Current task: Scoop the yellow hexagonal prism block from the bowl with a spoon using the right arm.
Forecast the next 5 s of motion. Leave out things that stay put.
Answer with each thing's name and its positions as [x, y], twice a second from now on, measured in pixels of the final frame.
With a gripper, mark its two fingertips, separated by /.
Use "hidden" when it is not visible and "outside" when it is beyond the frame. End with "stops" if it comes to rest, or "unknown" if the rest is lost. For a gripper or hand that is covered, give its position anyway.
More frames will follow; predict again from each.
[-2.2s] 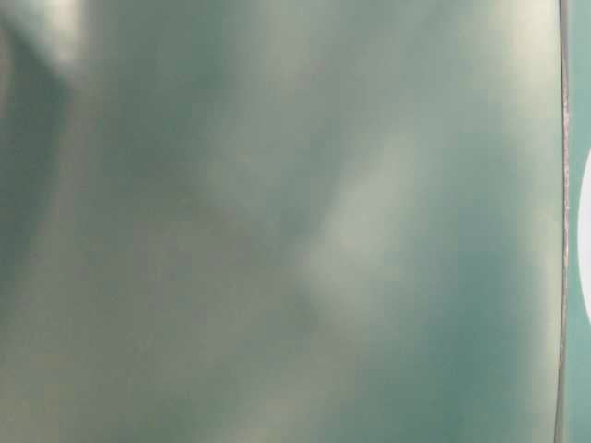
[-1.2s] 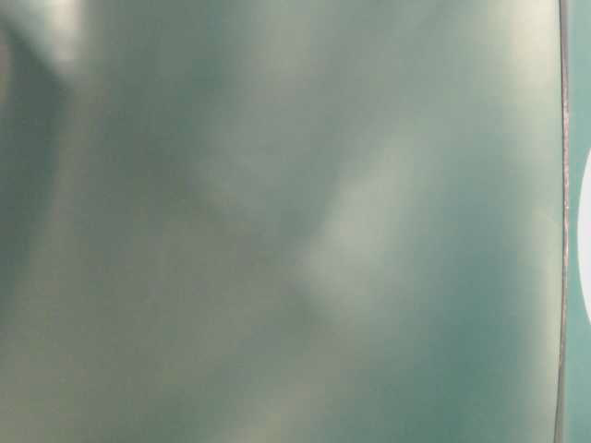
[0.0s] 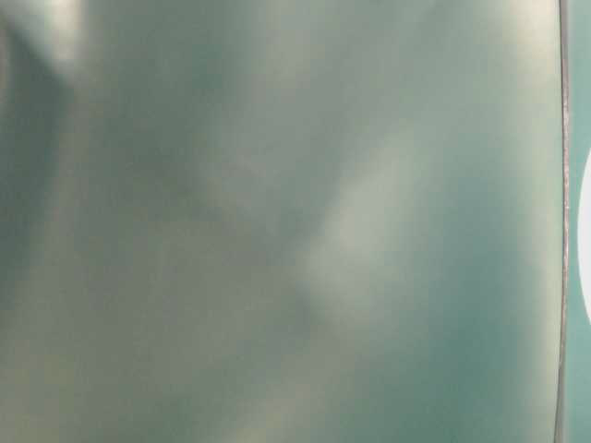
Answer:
red plastic spoon: hidden hidden hidden hidden hidden hidden hidden [515, 76] [524, 104] [537, 118] [553, 123]
robot's right gripper: outside outside outside outside outside outside outside [491, 20]/[493, 33] [492, 87]/[503, 83] [511, 118]/[517, 107] [529, 123]/[529, 113]

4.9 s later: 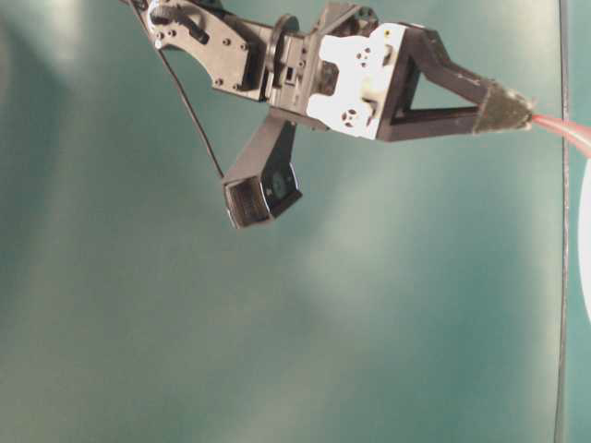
red plastic spoon: [549, 124] [574, 118] [545, 116] [558, 135] hidden [524, 235] [513, 192] [524, 155] [499, 140] hidden hidden
robot's right gripper: [527, 122]/[527, 112] [560, 120]/[556, 111] outside outside [579, 236]/[572, 216] [470, 238]/[474, 221] [470, 193]/[473, 181] [502, 161]/[500, 151] [458, 103]/[466, 100] outside outside

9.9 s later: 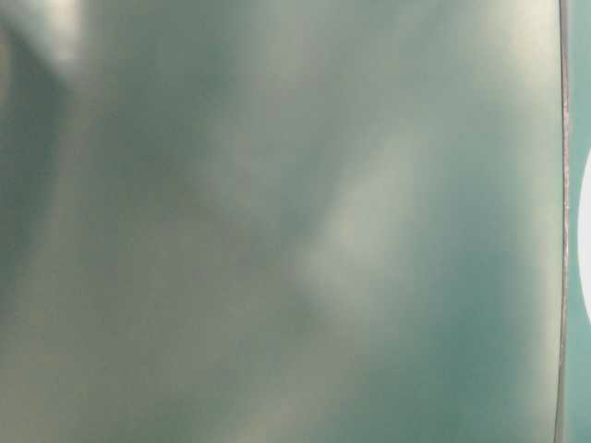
red plastic spoon: hidden hidden hidden hidden [550, 90] [556, 98] [563, 109] [558, 143] [553, 177] [548, 198] [545, 209]
robot's right gripper: outside outside outside [515, 2]/[510, 28] [513, 75]/[510, 82] [561, 125]/[548, 130] outside outside outside/[584, 211] outside/[572, 227] [579, 232]/[561, 226]

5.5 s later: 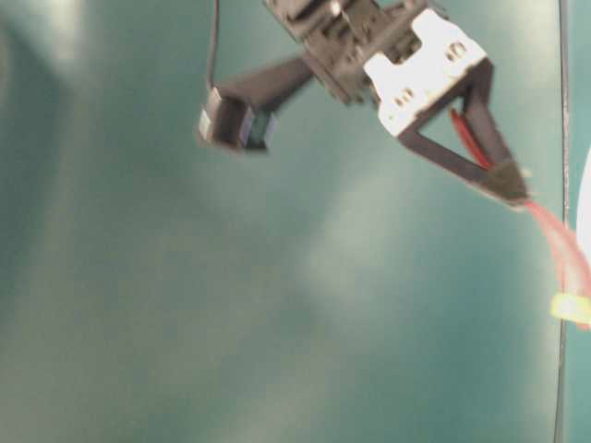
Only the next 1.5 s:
red plastic spoon: [541, 220] [415, 197] [383, 183] [382, 184]
yellow hexagonal prism block: [573, 308] [418, 270] [385, 247] [384, 247]
robot's right gripper: [513, 206]/[501, 200] [367, 152]/[368, 153] [363, 148]/[365, 150] [361, 148]/[362, 151]

